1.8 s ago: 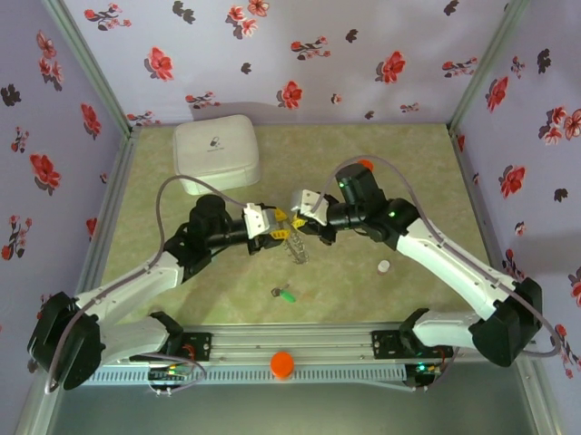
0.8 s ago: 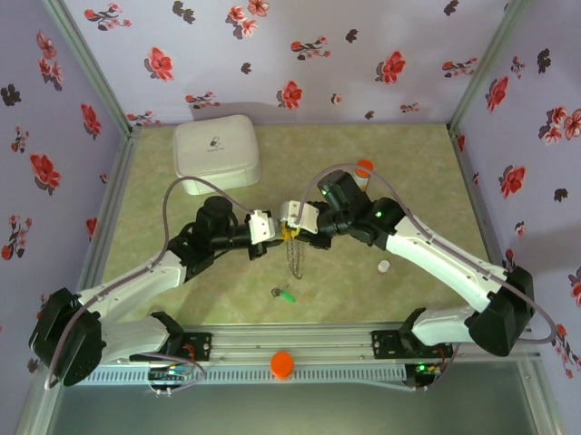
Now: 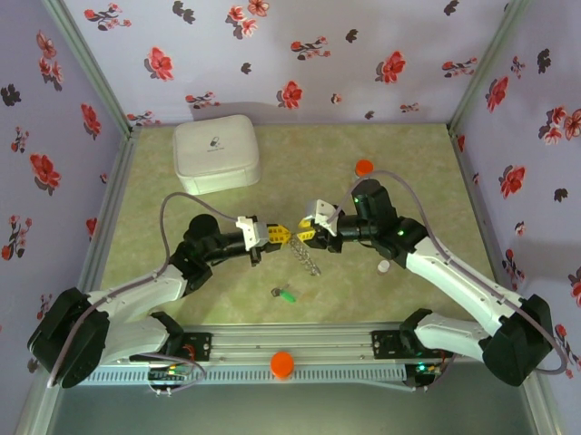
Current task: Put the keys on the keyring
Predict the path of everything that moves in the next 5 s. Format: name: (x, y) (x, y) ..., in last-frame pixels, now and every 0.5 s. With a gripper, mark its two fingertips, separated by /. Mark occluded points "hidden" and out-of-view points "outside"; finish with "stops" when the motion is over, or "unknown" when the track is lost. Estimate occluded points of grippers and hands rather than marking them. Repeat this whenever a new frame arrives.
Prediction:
large metal keyring with small rings: (302, 253) (297, 251) (292, 254) (290, 252) (274, 240) (242, 222) (240, 226) (239, 229) (244, 231) (250, 232) (256, 228)
key with green tag: (284, 294) (284, 294) (284, 294) (284, 294) (284, 294) (284, 294) (284, 294) (285, 293) (286, 291) (284, 288) (293, 272)
robot's left gripper: (291, 234)/(291, 235) (292, 233)/(292, 234) (289, 226)/(292, 235) (289, 231)/(290, 234) (281, 228)/(282, 229) (237, 210)/(237, 211) (229, 211)/(229, 212) (229, 212)/(230, 212) (236, 216)/(237, 216) (240, 213)/(240, 214) (246, 212)/(246, 213)
robot's right gripper: (299, 235)/(300, 227) (296, 234)/(296, 231) (294, 233)/(294, 233) (292, 234)/(292, 233) (309, 238)/(314, 223) (292, 264)/(299, 253) (279, 293)/(287, 281) (281, 286)/(283, 282) (286, 290)/(294, 279) (282, 297)/(289, 286) (304, 279)/(307, 276)

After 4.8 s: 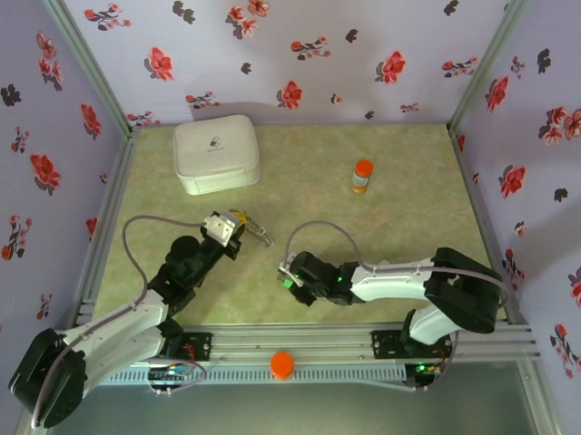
large metal keyring with small rings: (254, 228) (259, 227) (264, 229) (265, 233) (264, 230) (264, 232) (264, 235) (265, 237) (266, 238) (267, 236) (274, 231)
key with green tag: (285, 280) (306, 261) (307, 262) (307, 262) hidden (307, 262) (307, 262) (307, 261) (308, 260) (308, 259) hidden
robot's left gripper: (243, 214)/(244, 215) (250, 210)/(251, 211) (258, 215)/(258, 215) (258, 215)/(259, 215) (257, 214)/(257, 214) (255, 216)/(255, 216) (256, 219)/(256, 220) (257, 220)/(257, 221) (258, 222)/(259, 222) (260, 220)/(260, 220) (265, 214)/(266, 214)
robot's right gripper: (294, 286)/(298, 282) (314, 272)/(326, 265) (322, 252)/(343, 249) (315, 264)/(334, 263) (305, 269)/(323, 270) (305, 257)/(317, 265) (303, 255)/(310, 263) (305, 256)/(309, 262) (307, 259)/(308, 260) (312, 246)/(312, 246) (327, 228)/(328, 228)

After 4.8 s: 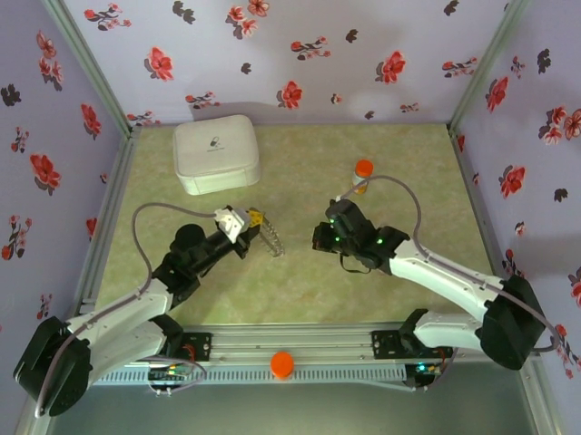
large metal keyring with small rings: (268, 233) (284, 229) (305, 218) (314, 217) (314, 224) (312, 233) (313, 239) stops
key with green tag: hidden (333, 220) (346, 218) (346, 221) (340, 222) (333, 223) (322, 228) (320, 229) stops
robot's left gripper: (262, 215)/(263, 215) (282, 208)/(282, 208) (307, 195)/(307, 195) (312, 199)/(312, 199) (309, 207)/(309, 208) (312, 214)/(312, 214) (315, 222)/(315, 222) (315, 222)/(315, 222) (315, 226)/(315, 226) stops
robot's right gripper: (317, 234)/(318, 234) (339, 216)/(340, 216) (351, 214)/(352, 214) (350, 219)/(351, 219) (348, 222)/(349, 222) (336, 221)/(337, 221) (326, 226)/(327, 225) (322, 227)/(322, 227) stops

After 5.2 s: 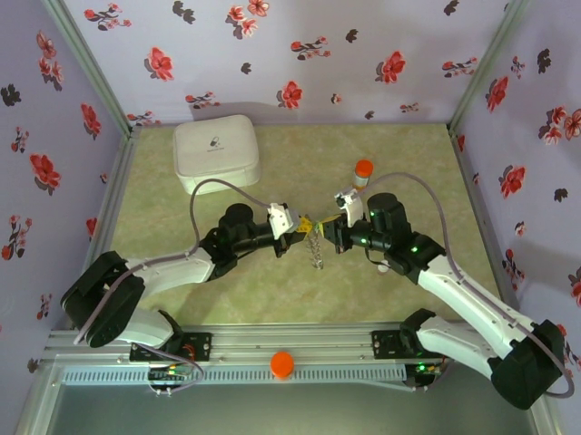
key with green tag: (317, 227) (320, 226) (321, 229) (318, 234) (315, 237) (312, 238) (310, 236) (312, 235) (314, 235) (316, 235) (325, 237)
robot's left gripper: (313, 226)/(313, 227) (312, 228)/(312, 228) (311, 227)/(311, 228) (307, 231)/(307, 231) (308, 236)/(308, 236) (308, 238)/(308, 238) (309, 238)/(309, 238) (308, 238)/(308, 238) (308, 236)/(308, 237) (309, 233)/(309, 234) (305, 231)/(305, 232)
robot's right gripper: (321, 224)/(322, 223) (322, 225)/(322, 225) (327, 225)/(327, 225) (321, 231)/(322, 230) (319, 237)/(319, 236) (317, 241)/(317, 240) (315, 236)/(316, 235) (316, 235)/(316, 234) (317, 235)/(317, 234) (319, 233)/(319, 233) (327, 235)/(327, 234)

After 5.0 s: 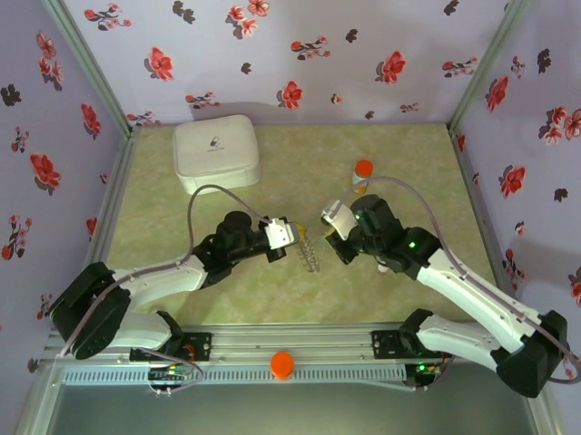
large metal keyring with small rings: (306, 247) (278, 240) (266, 242) (266, 247) (259, 243) (261, 247) (263, 250) (263, 250) (262, 248) (260, 245) (258, 242)
key with green tag: (325, 237) hidden hidden hidden (319, 239) (319, 239) (319, 239) hidden hidden hidden (323, 279)
robot's left gripper: (303, 231)/(304, 231) (277, 220)/(277, 220) (261, 225)/(262, 226) (259, 227)/(260, 228) (248, 230)/(249, 231) (251, 232)/(252, 233) (257, 234)/(257, 235) (258, 234)/(258, 235) (258, 234)/(258, 235) (258, 233)/(259, 234) (252, 226)/(252, 227)
robot's right gripper: (329, 234)/(329, 234) (344, 237)/(344, 237) (317, 243)/(320, 242) (302, 236)/(314, 232) (319, 228)/(330, 228) (316, 240)/(325, 242) (317, 237)/(325, 239) (317, 240)/(324, 242) (317, 242)/(319, 243) (317, 245)/(318, 244) (320, 274)/(321, 274)

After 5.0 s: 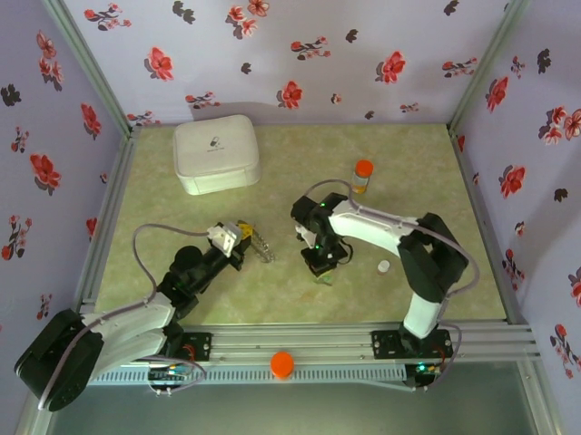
large metal keyring with small rings: (258, 242) (263, 247) (263, 244) (265, 244) (267, 244) (267, 245) (265, 246) (266, 245) (266, 245) (274, 246) (287, 248)
key with green tag: (323, 279) (314, 258) (315, 256) (315, 258) (315, 259) (315, 259) (315, 259) (315, 259) (312, 257) (309, 251) (305, 241)
robot's left gripper: (252, 226)/(252, 227) (253, 228)/(254, 228) (256, 228)/(256, 228) (257, 228)/(258, 229) (258, 228)/(259, 228) (258, 228)/(259, 228) (258, 228)/(259, 228) (258, 228)/(259, 228) (258, 228)/(259, 228) (259, 228)/(259, 229) (279, 230)/(279, 230)
robot's right gripper: (320, 275)/(321, 274) (309, 252)/(310, 252) (306, 252)/(316, 249) (314, 247)/(326, 247) (311, 249)/(318, 252) (312, 254)/(318, 257) (311, 253)/(315, 254) (312, 253)/(317, 255) (312, 253)/(315, 254) (312, 251)/(313, 251) (317, 229)/(318, 228)

